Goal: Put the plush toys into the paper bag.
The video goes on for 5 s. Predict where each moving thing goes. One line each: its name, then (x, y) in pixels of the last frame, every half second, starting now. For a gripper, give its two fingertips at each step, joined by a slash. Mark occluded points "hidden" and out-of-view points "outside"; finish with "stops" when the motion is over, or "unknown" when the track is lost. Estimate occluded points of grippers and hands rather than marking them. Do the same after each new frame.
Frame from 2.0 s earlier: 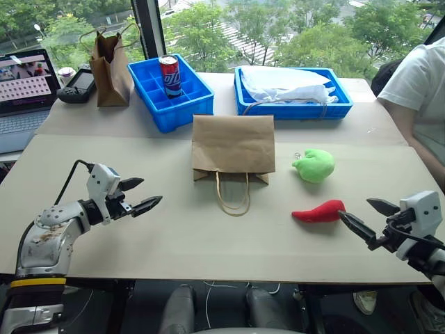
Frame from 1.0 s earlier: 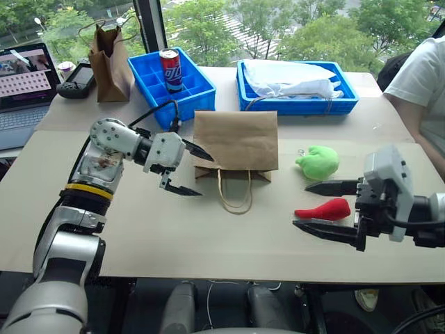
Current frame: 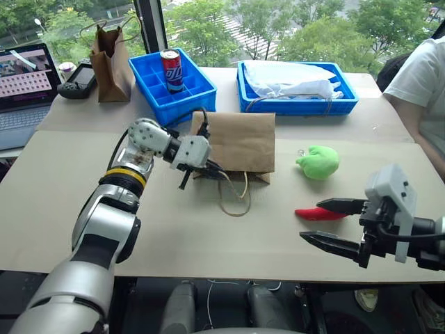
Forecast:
brown paper bag: (233, 147) (237, 154) (242, 163) (238, 161) (240, 152) (242, 149) (241, 151) (235, 149) (230, 147) (232, 145) (236, 143)
left gripper: (225, 171)/(226, 177) (238, 167)/(239, 170) (252, 171)/(253, 175) (242, 144)/(243, 146) (242, 109)/(243, 111) (243, 125)/(243, 127) (242, 132)/(242, 135) (228, 115)/(229, 117) (218, 81)/(220, 83) (221, 82)/(223, 85) (227, 97)/(229, 99)
right gripper: (316, 204)/(300, 234) (264, 206)/(259, 214) (251, 191)/(248, 194) (247, 192)/(245, 194) (246, 193)/(244, 196) (254, 193)/(251, 196) (250, 179)/(248, 182) (246, 177)/(244, 180) (244, 181)/(241, 184) (273, 185)/(266, 194) (321, 189)/(307, 210)

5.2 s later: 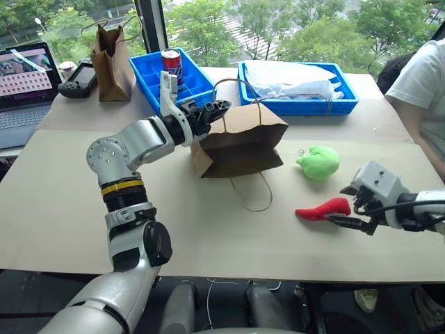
brown paper bag: (238, 142) (241, 142) (247, 145) (237, 146) (237, 147) (238, 148) stops
red chili plush toy: (325, 210) (318, 200) (258, 169) hidden (232, 154) hidden hidden hidden hidden hidden hidden
green plush toy: (319, 162) (323, 164) (327, 166) (323, 165) (324, 165) (325, 166) (325, 166) (299, 164) (265, 161) (243, 160) (240, 160)
left gripper: (229, 102)/(232, 105) (230, 102)/(233, 104) (246, 102)/(248, 105) (252, 102)/(254, 105) (249, 104)/(251, 107) (247, 109)/(249, 112) (251, 114)/(253, 117) stops
right gripper: (340, 191)/(324, 216) (326, 194)/(318, 206) (272, 163)/(266, 170) (245, 150)/(240, 159) (252, 143)/(240, 159) (288, 146)/(272, 163) (330, 154)/(316, 165) (301, 154)/(291, 162) (264, 149)/(253, 158) (245, 150)/(234, 160) (261, 160)/(253, 167)

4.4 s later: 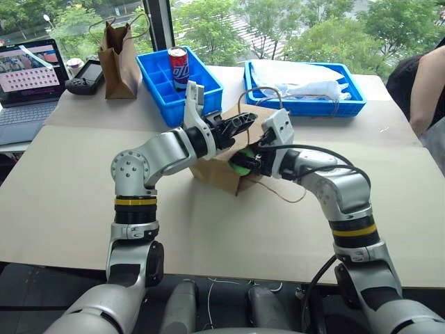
brown paper bag: (239, 150) (239, 150) (239, 150) (243, 149) (256, 145) (259, 149) (266, 152) (268, 161) (272, 167) stops
green plush toy: (243, 160) (241, 160) (238, 161) (236, 161) hidden (239, 157) hidden (249, 173) stops
left gripper: (255, 114)/(257, 117) (254, 113)/(257, 116) (254, 112)/(256, 115) (249, 106)/(251, 108) (235, 85)/(237, 87) (236, 95)/(238, 98) (241, 91)/(244, 94) (241, 79)/(244, 83) (214, 88)/(218, 92) (204, 120)/(207, 129) (207, 143)/(210, 158)
right gripper: (242, 148)/(230, 159) (258, 158)/(250, 166) (274, 168)/(269, 173) (287, 157)/(284, 160) (283, 84)/(279, 88) (270, 102)/(266, 105) (274, 89)/(270, 93) (287, 110)/(283, 113) (320, 141)/(311, 148) (331, 175)/(323, 184) (313, 198)/(307, 206)

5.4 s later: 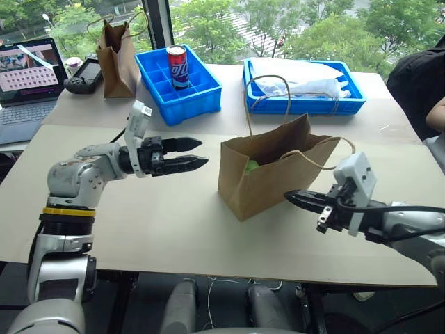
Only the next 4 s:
brown paper bag: (273, 167) (269, 167) (251, 161) (237, 162) (247, 160) (264, 169) (264, 170) (269, 168) (250, 193)
green plush toy: (252, 173) hidden (240, 174) hidden (254, 172) hidden hidden hidden hidden
left gripper: (202, 143)/(209, 160) (234, 154)/(239, 176) (234, 162)/(244, 185) (245, 168)/(256, 191) (239, 163)/(251, 186) (233, 159)/(251, 183) (240, 165)/(244, 169) (229, 156)/(232, 159) (216, 171)/(218, 175)
right gripper: (288, 191)/(284, 195) (270, 172)/(267, 175) (254, 166)/(250, 168) (255, 161)/(252, 164) (266, 172)/(263, 175) (242, 173)/(238, 175) (243, 173)/(240, 175) (292, 213)/(288, 216) (328, 208)/(325, 211)

